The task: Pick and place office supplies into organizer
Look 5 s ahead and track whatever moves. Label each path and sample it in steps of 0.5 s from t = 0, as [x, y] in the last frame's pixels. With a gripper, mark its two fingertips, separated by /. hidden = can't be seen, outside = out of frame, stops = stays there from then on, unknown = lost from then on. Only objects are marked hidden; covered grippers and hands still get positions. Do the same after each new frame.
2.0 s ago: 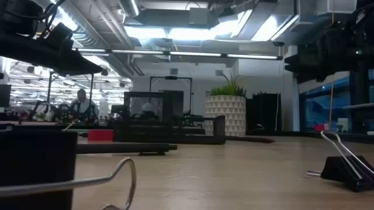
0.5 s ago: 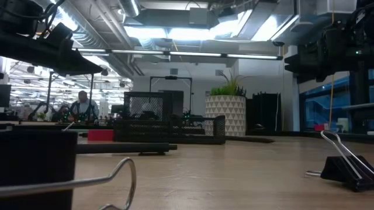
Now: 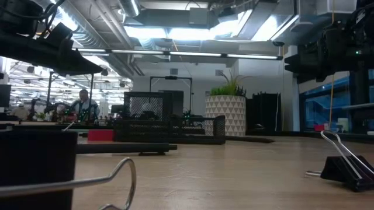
robot's left gripper: [100, 71]/[101, 70] [100, 71]/[101, 70] [100, 71]/[101, 70] [100, 71]/[101, 70] [100, 71]/[101, 70] [100, 71]/[101, 70] [100, 71]/[101, 70] [100, 70]/[101, 70] [103, 62]/[103, 58] [111, 45]/[109, 41] [126, 60]/[125, 58]

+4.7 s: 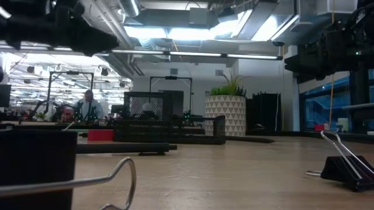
red eraser: [100, 135] [100, 135] [100, 135] [100, 135] [100, 135] [101, 135] [111, 121] [133, 101] [153, 94] [151, 108] [152, 112]
black mesh desk organizer: [162, 122] [162, 122] [162, 122] [162, 122] [162, 122] [162, 122] [170, 122] [176, 122] [176, 122] [174, 122] [173, 122]
robot's left gripper: [119, 45]/[117, 41] [119, 71]/[117, 69] [102, 104]/[98, 104] [99, 125]/[97, 128] [96, 133]/[94, 137] [95, 135]/[94, 135] [95, 128]/[94, 128] [123, 99]/[123, 99] [146, 90]/[146, 90] [142, 112]/[142, 112] [143, 112]/[143, 112]

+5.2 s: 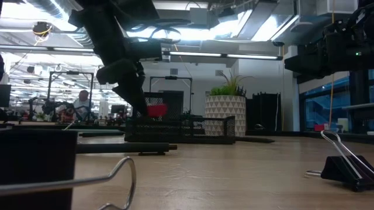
red eraser: [154, 111] [155, 124] [155, 127] [153, 132] stops
robot's left gripper: [146, 111]/[146, 111] [145, 124]/[145, 124] [146, 124]/[145, 126] [146, 122]/[145, 123] [144, 123]/[144, 123] [144, 116]/[144, 117] [113, 110]/[109, 108] [93, 113]/[79, 110] [70, 126]/[56, 126] [76, 127]/[65, 126] [72, 126]/[68, 126]

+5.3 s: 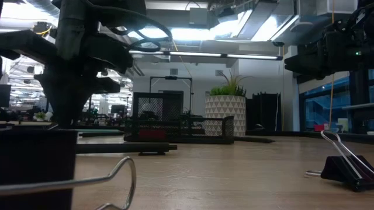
black binder clip: [61, 131] [104, 116] [134, 111] [149, 115] [152, 122] [153, 127] [154, 132] [154, 132] [154, 132] [154, 132] hidden
robot's left gripper: [68, 125]/[66, 125] [110, 109]/[110, 109] [141, 103]/[140, 103] [156, 102]/[156, 102] [155, 110]/[155, 110] [155, 110]/[155, 110] [156, 110]/[154, 111] [166, 92]/[164, 93] [166, 80]/[163, 75] [168, 105]/[165, 102] [165, 115]/[161, 113]

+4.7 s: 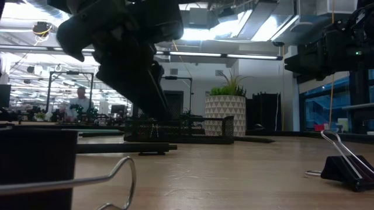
black pen: [117, 148] [117, 148] [117, 148] [118, 148] [138, 97] [165, 47] [164, 45] [158, 64] [162, 89] [165, 101] [165, 102]
robot's left gripper: [168, 113]/[164, 112] [165, 128]/[161, 129] [161, 143]/[157, 145] [159, 144]/[158, 145] [177, 86]/[177, 85] [194, 6]/[194, 5] [175, 28]/[175, 27] [168, 41]/[168, 40] [176, 67]/[176, 67] [179, 83]/[180, 83] [179, 86]/[180, 86]

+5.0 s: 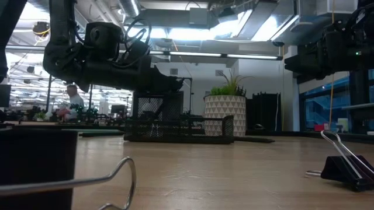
black pen: [165, 102] [161, 110] stops
robot's left gripper: [179, 86]/[180, 86] [179, 85]/[180, 84] [178, 69]/[180, 66] [162, 59]/[163, 56] [141, 64]/[143, 63] [134, 69]/[137, 68] [129, 78]/[131, 77] [122, 87]/[123, 87] [108, 103]/[111, 101] [97, 119]/[102, 119] [96, 127]/[101, 128]

